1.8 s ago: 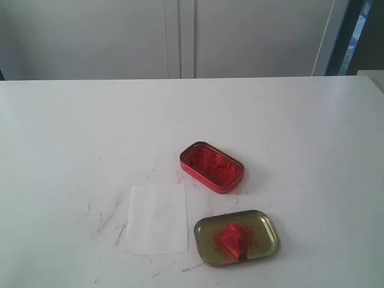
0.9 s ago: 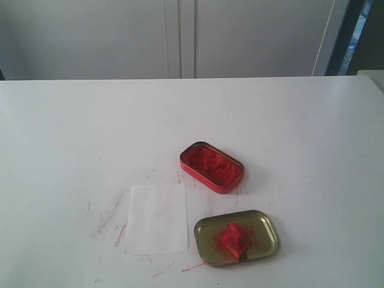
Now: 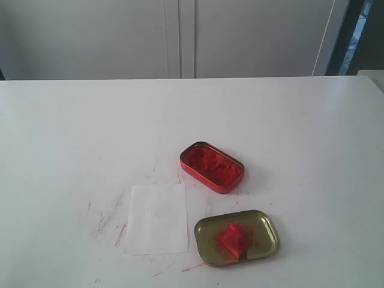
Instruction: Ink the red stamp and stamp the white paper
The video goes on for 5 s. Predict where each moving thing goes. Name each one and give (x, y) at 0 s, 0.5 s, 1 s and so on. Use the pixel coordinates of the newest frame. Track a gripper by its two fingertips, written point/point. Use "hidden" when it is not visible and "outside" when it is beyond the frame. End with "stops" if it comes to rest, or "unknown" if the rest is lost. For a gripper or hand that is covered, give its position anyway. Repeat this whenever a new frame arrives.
robot's right gripper: outside outside outside outside outside outside outside outside (359, 216)/(359, 216) (324, 229)/(324, 229) (283, 223)/(283, 223)

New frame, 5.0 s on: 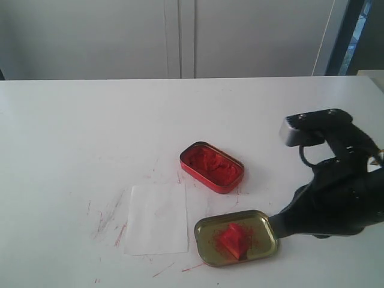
red stamp: (234, 241) (234, 241) (234, 241) (234, 241) (233, 236) (231, 225) (228, 213) (225, 187) (218, 151) (210, 156) (209, 159)
robot's right gripper: (283, 223)/(283, 223) (246, 228)/(246, 228) (236, 227)/(237, 226) (232, 230)/(246, 219) (231, 240)/(245, 229) (231, 242)/(242, 234) (234, 235)/(241, 230) (221, 175)/(229, 171) (213, 146)/(220, 142) (207, 153)/(213, 150) (207, 158)/(213, 155)

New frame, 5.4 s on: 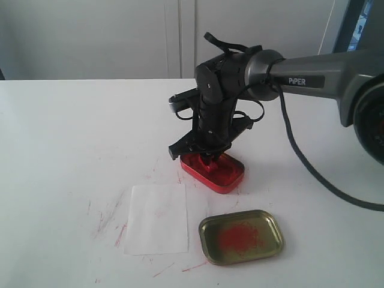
red stamp: (208, 163) (207, 163) (207, 163) (207, 163) (207, 163) (211, 165) (213, 164) (214, 159) (215, 156) (218, 160) (217, 161)
red ink tin: (212, 167) (212, 167) (212, 167) (212, 167) (212, 167) (216, 171) (219, 171) (219, 166) (220, 164) (223, 168) (221, 168)
robot's right gripper: (205, 161)/(211, 159) (206, 167)/(212, 165) (206, 169)/(212, 167) (206, 170)/(212, 167) (205, 164)/(211, 162) (209, 166)/(215, 163) (207, 159)/(213, 157) (206, 151)/(212, 149) (212, 155)/(218, 153) (215, 159)/(221, 156) (213, 158)/(219, 156)

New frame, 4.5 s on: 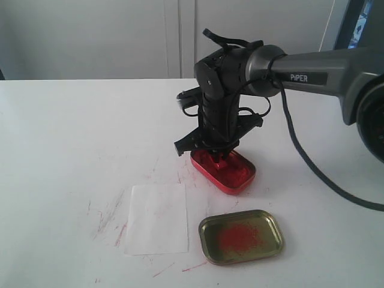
red stamp: (218, 160) (217, 161) (212, 159) (211, 156) (212, 154) (213, 154) (213, 154) (219, 161) (218, 152) stops
red ink tin: (223, 168) (221, 168) (216, 168) (215, 165) (216, 163) (216, 162) (216, 161) (222, 170) (220, 162) (217, 167) (216, 169)
robot's right gripper: (215, 159)/(221, 156) (213, 158)/(219, 156) (209, 155)/(215, 153) (207, 152)/(214, 150) (218, 154)/(224, 153) (207, 156)/(213, 155) (210, 152)/(216, 151) (214, 158)/(220, 157) (213, 148)/(219, 147) stops

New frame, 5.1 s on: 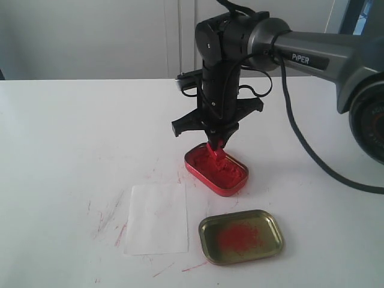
red stamp: (217, 151) (192, 164) (156, 187) (157, 205) (159, 222) (159, 222) (160, 223) (160, 223) (159, 223) stops
robot's right gripper: (213, 147)/(219, 145) (189, 160)/(194, 158) (154, 183)/(160, 180) (153, 213)/(159, 208) (156, 218)/(162, 213) (157, 217)/(163, 212) (159, 228)/(165, 224) (159, 232)/(165, 227) (159, 232)/(164, 227) (159, 231)/(165, 226) (156, 232)/(161, 227)

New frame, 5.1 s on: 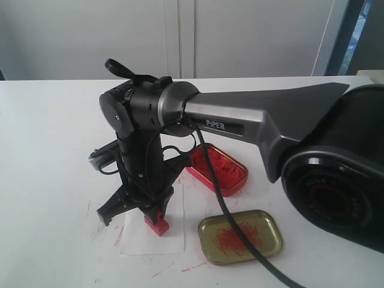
red stamp: (157, 224) (153, 222) (147, 220) (156, 218) (163, 217) (167, 217) (170, 212) (168, 209) (166, 206) (164, 205) (159, 201)
white paper: (154, 220) (150, 218) (145, 216) (154, 216) (161, 215) (165, 214) (167, 210) (167, 208) (165, 207) (162, 206) (158, 201)
robot's right gripper: (156, 231)/(161, 227) (149, 224)/(155, 219) (144, 217)/(149, 213) (151, 219)/(156, 214) (159, 213)/(164, 209) (165, 212)/(170, 207) (167, 209)/(172, 204) (165, 203)/(170, 198) (163, 205)/(168, 200) (161, 209)/(167, 204) (154, 192)/(160, 188)

